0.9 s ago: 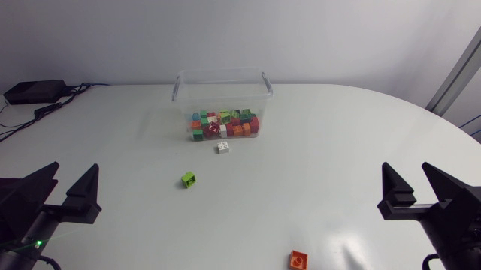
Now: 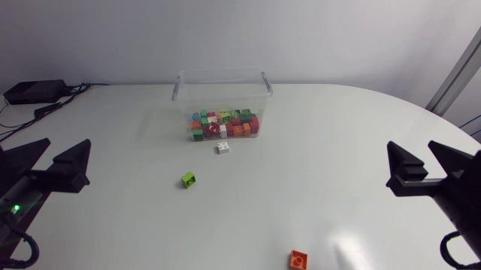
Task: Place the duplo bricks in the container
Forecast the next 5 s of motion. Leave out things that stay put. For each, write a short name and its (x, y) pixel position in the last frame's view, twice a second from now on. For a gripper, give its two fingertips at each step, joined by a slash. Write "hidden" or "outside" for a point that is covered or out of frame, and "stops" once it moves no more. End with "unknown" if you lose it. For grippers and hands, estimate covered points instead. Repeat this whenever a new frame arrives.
lime green duplo brick: (189, 179) (189, 179) (189, 179) (189, 179) (189, 170) (189, 161) (189, 120) (197, 90) (201, 105) (198, 125) (198, 125)
orange duplo brick: (298, 260) (298, 260) (298, 260) (298, 260) (298, 260) (298, 260) (302, 260) (301, 240) (289, 188) (276, 143) (262, 107)
robot's left gripper: (55, 143)/(97, 145) (111, 151)/(144, 158) (159, 169)/(181, 184) (179, 174)/(195, 188) (188, 181)/(195, 187) (187, 159)/(193, 164) (183, 122)/(190, 126) (196, 83)/(204, 86) (196, 78)/(209, 80) (177, 74)/(202, 87) (194, 133)/(211, 154)
robot's right gripper: (381, 145)/(424, 145) (342, 153)/(379, 146) (317, 209)/(337, 179) (305, 238)/(315, 201) (310, 268)/(313, 233) outside/(302, 246) outside/(299, 257) (304, 256)/(305, 242) (285, 205)/(289, 192) (269, 145)/(275, 136) (257, 105)/(264, 99)

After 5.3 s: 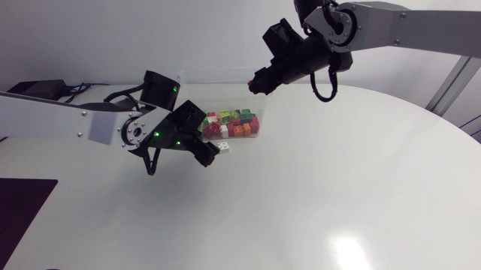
orange duplo brick: (253, 86) (247, 93) (244, 112) (240, 108) stops
white duplo brick: (223, 148) (223, 148) (223, 148) hidden hidden hidden hidden hidden hidden (232, 111) (232, 111)
robot's left gripper: (201, 137)/(220, 155) (207, 147)/(229, 161) (207, 147)/(229, 158) (212, 150)/(234, 161) (217, 147)/(234, 154) (215, 158)/(227, 164) (197, 115)/(211, 122) (195, 77)/(209, 81) (191, 81)/(213, 88) (131, 33)/(167, 43) (57, 71)/(104, 85)
robot's right gripper: (249, 92)/(257, 88) (243, 88)/(250, 84) (244, 84)/(266, 74) (263, 90)/(290, 76) (276, 98)/(304, 80) (281, 106)/(309, 88) (293, 124)/(322, 102) (341, 135)/(381, 109) (371, 156)/(416, 128) (418, 152)/(476, 129) (437, 167)/outside

